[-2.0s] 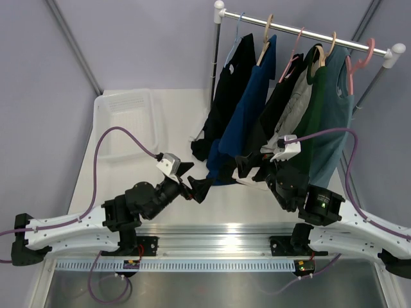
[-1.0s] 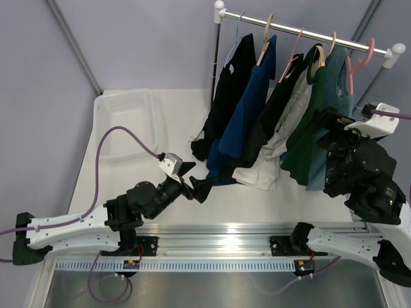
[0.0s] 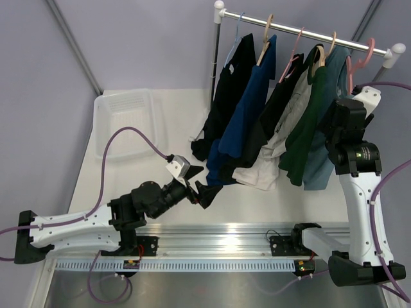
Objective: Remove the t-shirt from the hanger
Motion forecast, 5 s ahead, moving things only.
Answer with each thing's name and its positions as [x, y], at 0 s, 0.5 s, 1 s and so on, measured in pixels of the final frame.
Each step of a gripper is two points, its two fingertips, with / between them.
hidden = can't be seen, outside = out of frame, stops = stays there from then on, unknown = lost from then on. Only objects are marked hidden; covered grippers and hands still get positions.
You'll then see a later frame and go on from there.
grey-blue t-shirt: [327, 119] [327, 119] [328, 118] [330, 118] [331, 118] [331, 124] [327, 141] [334, 152] [352, 152] [348, 156] [283, 181]
thick pink plastic hanger: [349, 78] [353, 79] [356, 79] [358, 77] [360, 78] [360, 85] [356, 107] [369, 120] [395, 116] [389, 119] [292, 162]
robot's left gripper: [204, 168]/[222, 185] [204, 168]/[222, 185] [208, 171]/[226, 188] [209, 172]/[227, 189] [211, 172]/[228, 189] [211, 172]/[229, 189] [211, 172]/[228, 189] [210, 171]/[228, 188] [212, 171]/[229, 189] [213, 171]/[229, 190] [210, 173]/[224, 194]
robot's right gripper: [330, 121]/[348, 129] [336, 123]/[341, 125] [342, 121]/[343, 121] [345, 120]/[345, 120] [349, 122]/[350, 122] [349, 131]/[350, 132] [344, 150]/[345, 150] [346, 168]/[346, 168] [395, 187]/[396, 187] [388, 197]/[389, 197] [322, 214]/[323, 213]

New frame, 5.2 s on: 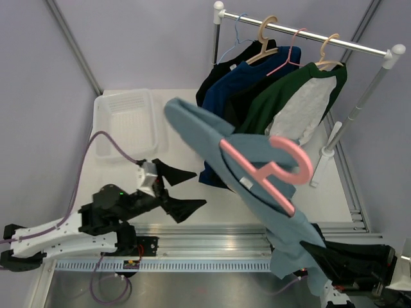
grey-blue t-shirt: [260, 189] [225, 201] [210, 204] [202, 209] [200, 217] [200, 218] [198, 218] [176, 213] [180, 213] [178, 210] [171, 206]
thick pink plastic hanger: [259, 176] [232, 163] [217, 161] [208, 169] [205, 182] [205, 183] [201, 184] [161, 183] [169, 182] [161, 178] [145, 173]
robot's left gripper: [197, 174]/[206, 200] [123, 163]/[125, 195] [161, 163]/[175, 190] [150, 145]/[159, 180] [210, 155]/[215, 189] [219, 175]/[219, 185] [218, 179]/[218, 180] [168, 171]/[168, 172] [181, 172]/[181, 173] [158, 162]/[158, 163] [128, 159]/[128, 160]
robot's right gripper: [306, 237]/[307, 236] [276, 206]/[276, 206] [266, 188]/[266, 188] [267, 195]/[267, 195] [268, 198]/[268, 198] [267, 197]/[267, 197] [267, 198]/[267, 183] [261, 181]/[262, 166] [259, 181]/[258, 168] [255, 160]/[255, 160] [253, 159]/[253, 159]

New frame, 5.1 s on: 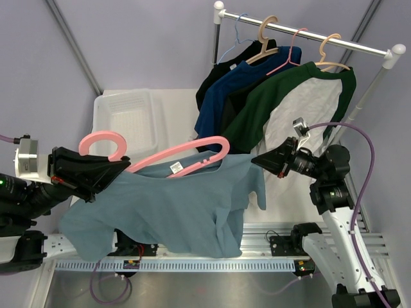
grey-blue t-shirt: [170, 205] [168, 218] [170, 225] [171, 227] [174, 229] [175, 229] [179, 227] [185, 215] [189, 197] [193, 188] [185, 177]
thick pink plastic hanger: [143, 172] [162, 175] [176, 184] [183, 191] [189, 194] [191, 193] [195, 190] [208, 183] [224, 175] [229, 169] [227, 167]
robot's left gripper: [128, 159]/[128, 160] [166, 162]/[166, 163] [186, 172]/[186, 173] [198, 184]/[198, 185] [201, 184]/[201, 185] [205, 184]/[206, 185] [207, 180]/[208, 181] [163, 161]/[168, 196] [117, 158]/[130, 183] [156, 167]/[173, 188] [169, 154]/[169, 154]
robot's right gripper: [253, 159]/[253, 159] [258, 140]/[266, 120] [225, 149]/[225, 120] [210, 188]/[206, 162] [220, 185]/[219, 154] [214, 196]/[210, 173] [210, 192]/[210, 192] [217, 187]/[217, 187] [237, 179]/[237, 179] [242, 176]/[242, 175] [242, 173]/[243, 172]

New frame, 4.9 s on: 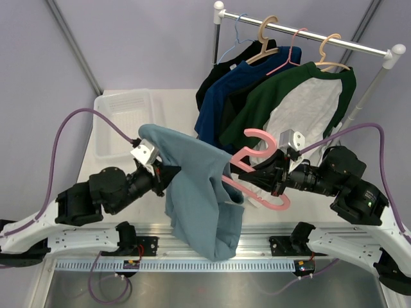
grey-blue t-shirt: [195, 186] [156, 155] [140, 167] [159, 182] [161, 182] [162, 185] stops
thick pink plastic hanger: [227, 166] [228, 169] [256, 159] [293, 156] [329, 160] [340, 142] [342, 132] [343, 121] [341, 102] [345, 97] [347, 91]
robot's left gripper: [180, 166]/[180, 167] [124, 126]/[124, 126] [155, 144]/[155, 144] [193, 172]/[193, 172] [190, 179]/[210, 184] [186, 165]/[209, 171] [176, 159]/[199, 166] [175, 163]/[197, 171] [172, 165]/[194, 174] [189, 176]/[208, 188] [191, 177]/[210, 189]
robot's right gripper: [240, 173]/[240, 173] [242, 180]/[242, 180] [262, 169]/[263, 169] [289, 169]/[289, 169] [327, 176]/[327, 176] [335, 150]/[335, 150] [329, 131]/[330, 131] [341, 122]/[342, 122] [338, 103]/[338, 103] [345, 98]/[345, 98] [344, 96]/[344, 96]

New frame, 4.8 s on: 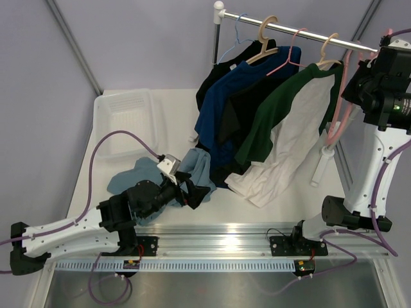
thick pink plastic hanger: [347, 90] [345, 94] [341, 101] [330, 122] [323, 133] [322, 134] [322, 134] [324, 133] [330, 121] [332, 102] [334, 87]
robot's left gripper: [191, 175]/[210, 188] [191, 177]/[209, 190] [190, 177]/[208, 190] [190, 177]/[208, 190] [188, 177]/[207, 189] [185, 176]/[204, 188] [185, 176]/[203, 188] stops
robot's right gripper: [349, 91]/[349, 91] [342, 98]/[343, 98] [341, 101]/[347, 103] [340, 109]/[344, 111] [308, 134]/[316, 137] [313, 136]/[323, 139] [305, 146]/[314, 148] [310, 149]/[313, 150] [324, 141]/[324, 141] [327, 134]/[327, 134] [323, 129]/[323, 129]

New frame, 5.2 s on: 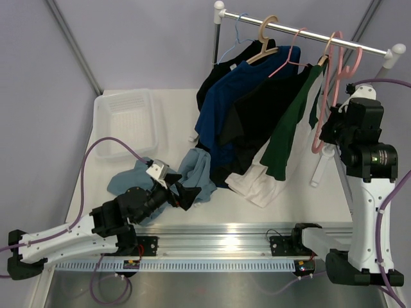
grey-blue t-shirt: [164, 185] [164, 185] [164, 185] [164, 185] [164, 185] [164, 185] [164, 185] [164, 185] [164, 185] [172, 179] [181, 172]
thick pink plastic hanger: [333, 89] [342, 84] [347, 85] [339, 83] [339, 83] [338, 86] stops
robot's left gripper: [182, 176]/[201, 188] [183, 176]/[201, 188] [183, 176]/[201, 188] [183, 176]/[201, 188] [183, 176]/[201, 188] [183, 177]/[201, 189] [173, 173]/[195, 180] [158, 177]/[181, 174] [160, 188]/[181, 182] [171, 187]/[172, 186] [163, 148]/[165, 148]
robot's right gripper: [326, 128]/[326, 128] [331, 120]/[331, 120] [336, 118]/[336, 118] [330, 114]/[330, 114] [329, 115]/[331, 116] [320, 116]/[342, 123] [332, 109]/[361, 122] [318, 99]/[345, 107] [299, 84]/[324, 89] [240, 106]/[268, 101] [244, 140]/[268, 133]

